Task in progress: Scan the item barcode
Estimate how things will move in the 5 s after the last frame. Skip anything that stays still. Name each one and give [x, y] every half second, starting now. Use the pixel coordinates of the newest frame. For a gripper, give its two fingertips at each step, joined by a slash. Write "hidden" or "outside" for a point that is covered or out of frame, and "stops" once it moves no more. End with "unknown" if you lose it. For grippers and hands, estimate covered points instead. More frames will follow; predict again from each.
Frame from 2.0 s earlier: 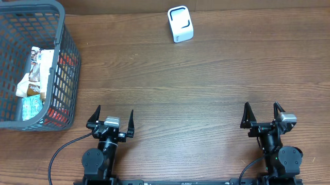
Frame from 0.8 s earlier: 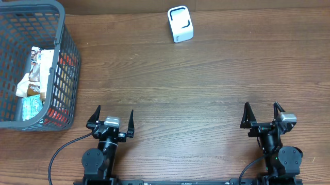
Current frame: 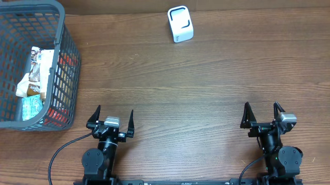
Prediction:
robot's left gripper: [102, 107]/[130, 112] [102, 107]/[130, 112] [102, 107]/[130, 112] [102, 107]/[130, 113] [102, 107]/[130, 113] [103, 107]/[131, 113] [103, 108]/[131, 112] [103, 108]/[131, 112] [102, 100]/[130, 104] [96, 69]/[127, 74] [38, 27]/[66, 29]
robot's right gripper: [249, 107]/[277, 106] [249, 107]/[277, 106] [249, 107]/[277, 106] [249, 107]/[277, 106] [249, 107]/[277, 106] [249, 107]/[277, 106] [249, 107]/[277, 106] [249, 107]/[277, 106] [249, 107]/[277, 106] [252, 108]/[281, 108] [250, 112]/[279, 112]

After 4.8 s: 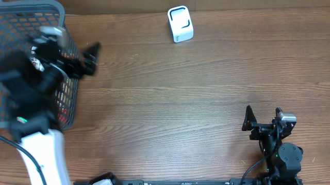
red-ended spaghetti pack: [59, 88] [59, 88] [59, 88] [59, 88] [59, 88] [58, 86] [44, 72] [28, 51] [65, 39] [146, 58] [179, 87]
white tube with gold cap: hidden hidden [46, 73] [46, 73] [47, 71] [45, 67] [50, 69] [56, 72] stops
robot's left gripper: [61, 37]/[92, 40] [17, 37]/[45, 34] [1, 68]/[27, 54] [26, 90]/[47, 75] [45, 103]/[62, 90] [60, 93]/[61, 92] [53, 85]/[54, 85] [27, 57]/[28, 56] [54, 33]/[55, 32] [147, 58]/[147, 58] [176, 92]/[178, 95]

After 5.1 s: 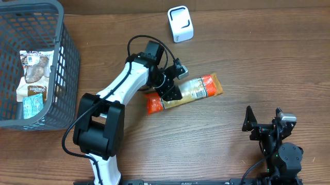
grey plastic basket: [34, 64] [34, 64] [34, 64] [34, 64] [32, 61] [32, 60] [31, 59] [38, 60] [44, 61] [47, 62] [47, 63]
white tube with gold cap: [58, 72] [58, 72] [58, 72] [58, 72] [57, 69] [56, 67] [55, 66] [61, 66] [69, 67] [72, 67] [73, 67]
white and brown snack pouch: [35, 76] [35, 76] [35, 76] [35, 75] [35, 72] [34, 70] [34, 69] [41, 70] [47, 72] [50, 75] [50, 76]
small teal packet: [33, 107] [33, 107] [33, 107] [33, 106] [33, 104] hidden hidden [43, 101] [51, 103] [55, 104] [54, 106]
robot's left gripper: [175, 88]/[181, 98] [134, 33]/[157, 42] [9, 33]/[38, 21] [26, 64]/[46, 52] [49, 70]/[66, 62] [54, 74]/[70, 64] [43, 64]/[59, 54] [48, 65]/[66, 55] [52, 70]/[73, 61] [51, 59]/[73, 49] [85, 34]/[106, 31]

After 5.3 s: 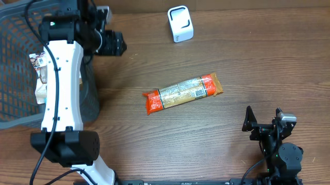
grey plastic basket: [46, 64] [43, 64] [39, 66] [38, 66] [37, 67] [37, 67] [37, 65] stops
white tube with gold cap: [73, 67] hidden [66, 71] [63, 73] [61, 73] [61, 73] [60, 73] stops
white and brown snack pouch: [48, 77] [46, 78] [42, 78] [39, 77] [37, 76] [37, 76] [37, 75] stops
small teal packet: [53, 107] [50, 108] [43, 109] [37, 108] [33, 108] [33, 108] [33, 107] [32, 105] [32, 104] [32, 104] hidden
robot's left gripper: [104, 51]/[124, 50] [95, 73]/[116, 69] [78, 76]/[100, 71] [77, 60]/[102, 55] outside/[19, 25] [22, 69]/[44, 54] [41, 78]/[60, 66] [52, 78]/[69, 68] [28, 65]/[51, 51] outside/[32, 49] outside/[24, 40]

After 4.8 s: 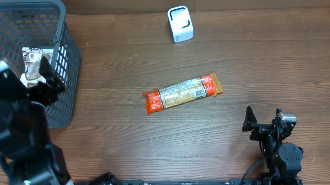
red-ended spaghetti pack: [183, 93] [183, 93] [183, 93] [183, 93] [183, 93] [183, 93] [183, 93] [183, 93] [183, 93] [185, 93] [199, 91]
white tube with gold cap: [59, 71] [59, 71] [59, 71] [59, 71] [58, 71] [58, 69] [35, 45] [37, 37] [101, 68] [144, 91] [146, 92]
robot's left gripper: [5, 74]/[43, 58] outside [15, 60]/[34, 44] [51, 82]/[68, 70] [53, 80]/[70, 70] [67, 75]/[67, 75] [34, 47]/[34, 47] [69, 32]/[69, 32] [141, 75]/[142, 75] [142, 100]/[146, 100] [142, 85]/[165, 85]

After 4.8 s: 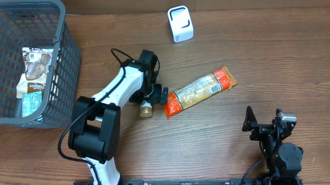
white and brown snack pouch: [36, 73] [36, 73] [36, 73] [36, 73] [36, 73] [36, 73] [37, 72] [38, 70] [29, 57] [14, 37] [87, 43]
robot's left gripper: [142, 103]/[165, 103] [90, 25]/[121, 21] outside/[16, 20] [10, 59]/[36, 47] [26, 66]/[50, 59] [30, 68]/[54, 63] [31, 72]/[55, 68] [48, 70]/[50, 69] [44, 64]/[46, 63] [4, 27]/[5, 27] [89, 39]/[91, 39]

